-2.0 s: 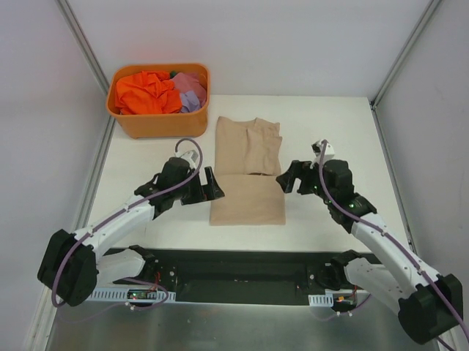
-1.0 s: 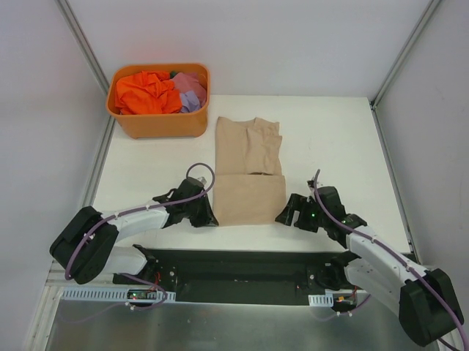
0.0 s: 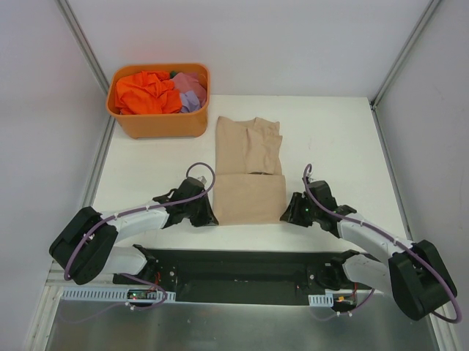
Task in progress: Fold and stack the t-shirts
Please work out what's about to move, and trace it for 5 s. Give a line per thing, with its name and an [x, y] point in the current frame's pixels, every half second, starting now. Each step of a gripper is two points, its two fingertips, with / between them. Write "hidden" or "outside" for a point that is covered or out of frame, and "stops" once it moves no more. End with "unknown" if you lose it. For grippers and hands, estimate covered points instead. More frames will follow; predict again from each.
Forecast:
tan t-shirt: [248, 173] [252, 175] [251, 190] [248, 195] [248, 195] [248, 191] [248, 189] [248, 189] [247, 189] [251, 191] [255, 198]
robot's left gripper: [217, 222]/[217, 222] [215, 218]/[216, 218] [203, 203]/[203, 203] [199, 195]/[200, 195] [208, 171]/[209, 171] [220, 155]/[221, 155] [223, 152]/[231, 151] [224, 152]/[247, 150] [239, 164]/[259, 161] [231, 170]/[251, 167] [227, 176]/[250, 175]
robot's right gripper: [281, 218]/[287, 220] [284, 224]/[284, 224] [280, 228]/[280, 228] [280, 228]/[280, 228] [286, 205]/[286, 205] [293, 186]/[293, 186] [296, 185]/[300, 187] [272, 180]/[289, 183] [258, 197]/[273, 202] [266, 188]/[281, 193] [277, 194]/[295, 195]

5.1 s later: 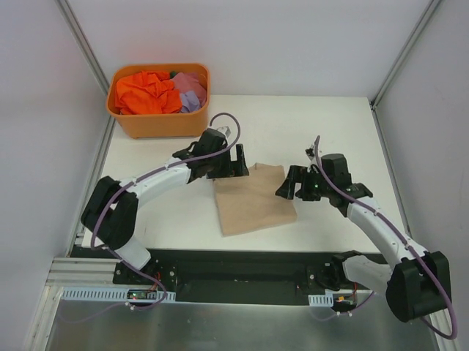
tan t-shirt: [255, 199] [255, 200] [256, 199] [255, 199] [256, 196] [271, 188] [316, 186] [342, 191] [351, 192] stops
robot's left gripper: [226, 175]/[249, 174] [218, 194]/[241, 192] [219, 193]/[241, 191] [202, 199]/[225, 197] [191, 208]/[215, 204] [186, 207]/[210, 203] [181, 208]/[205, 203] [179, 207]/[203, 202] [179, 207]/[203, 202] [179, 205]/[202, 200] [177, 204]/[200, 199]
robot's right gripper: [276, 193]/[295, 194] [259, 171]/[277, 174] [263, 169]/[283, 172] [275, 186]/[296, 186] [274, 193]/[284, 192] [294, 181]/[297, 181] [342, 186]/[345, 186] [371, 193]/[374, 193] [375, 192]/[388, 191] [360, 155]/[389, 161] [302, 182]/[317, 186]

